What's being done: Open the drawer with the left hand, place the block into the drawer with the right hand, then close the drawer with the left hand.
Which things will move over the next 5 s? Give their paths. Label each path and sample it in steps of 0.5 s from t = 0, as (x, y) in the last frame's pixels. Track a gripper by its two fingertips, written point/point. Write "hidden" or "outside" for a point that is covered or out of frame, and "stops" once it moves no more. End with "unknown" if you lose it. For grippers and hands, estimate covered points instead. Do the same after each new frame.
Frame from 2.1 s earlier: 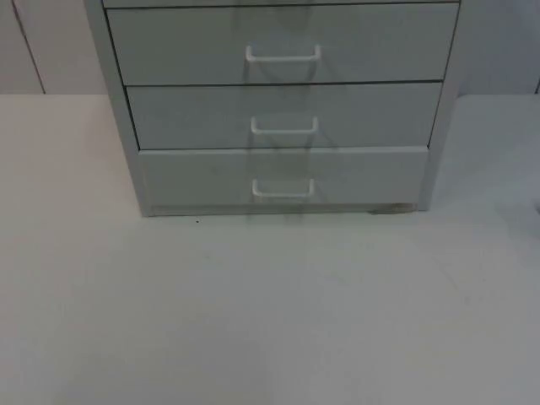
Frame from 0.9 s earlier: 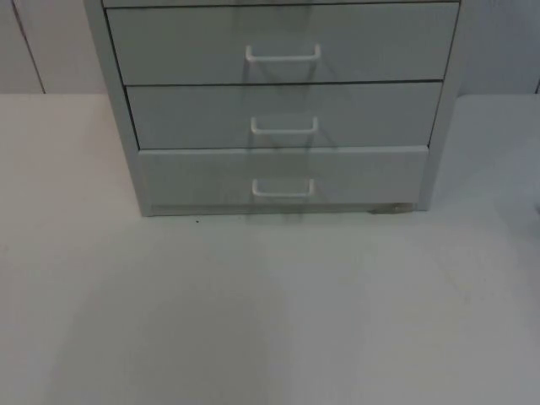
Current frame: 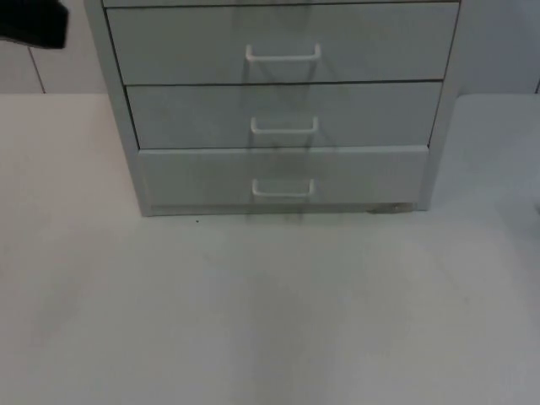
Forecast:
gray drawer with white handle: (283, 176) (283, 176) (283, 176) (283, 176) (283, 176) (283, 176) (283, 176) (283, 177) (283, 187) (283, 224) (283, 235)
robot's left gripper: outside/(52, 27) (215, 156)/(276, 208) (323, 219)/(338, 291) (308, 212)/(306, 273) (280, 205)/(282, 257) (291, 189)/(294, 239) (284, 198)/(286, 245) (280, 210)/(280, 224) (281, 232)/(281, 236) (280, 346)/(280, 350) (282, 357)/(282, 364)

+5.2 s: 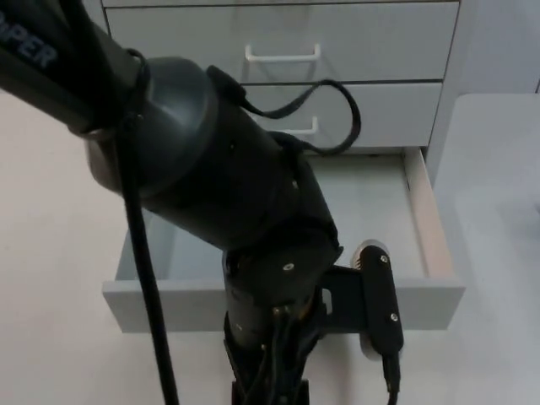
robot's left gripper: (270, 339)/(271, 401) (271, 235)/(285, 331) (252, 85)/(304, 188) (116, 13)/(197, 77) outside outside outside outside outside outside outside

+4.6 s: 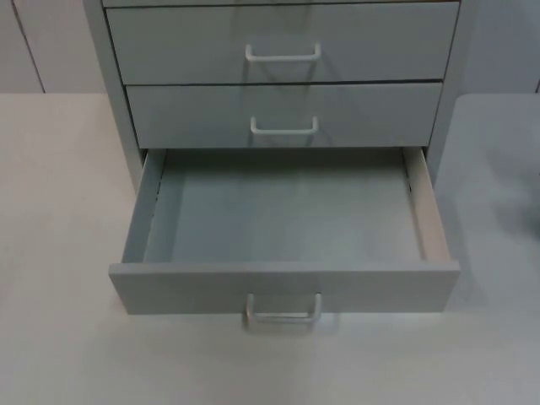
blue block: hidden hidden hidden (538, 102) (431, 152) (346, 202) (326, 227) (324, 232) stops
robot's right gripper: outside outside outside outside (406, 167)/(456, 160) (319, 210)/(362, 202) (307, 239)/(348, 233) (298, 245)/(353, 240) (286, 139)/(356, 134) (325, 165)/(403, 146) (483, 145)/outside

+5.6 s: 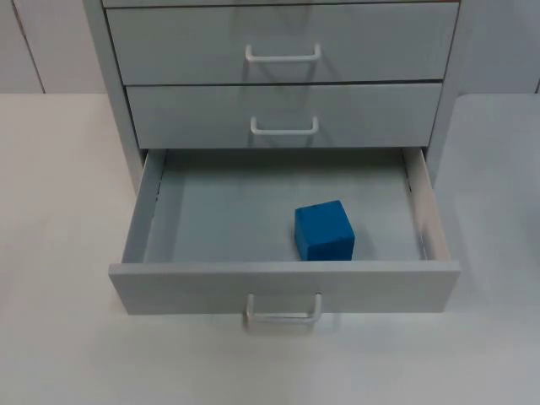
gray drawer with white handle: (284, 231) (284, 231) (284, 231) (284, 231) (284, 231) (284, 231) (284, 231) (284, 231) (284, 229) (283, 224) (283, 197)
robot's left gripper: outside outside outside outside (114, 168)/(114, 168) (197, 272)/(197, 272) (267, 289)/(267, 289) (281, 319)/(281, 319) (283, 308)/(283, 308) (272, 281)/(272, 281) (261, 210)/(261, 210)

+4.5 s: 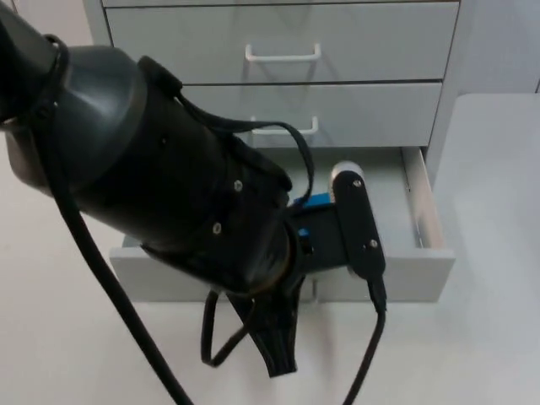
gray drawer with white handle: (283, 224) (283, 197) (283, 179) (283, 174) stops
robot's left gripper: (272, 281)/(272, 281) (261, 210)/(261, 210) (250, 166)/(250, 166) (244, 162)/(244, 162) (283, 193)/(283, 193) (293, 150)/(293, 150) (295, 89)/(295, 89) outside outside outside outside

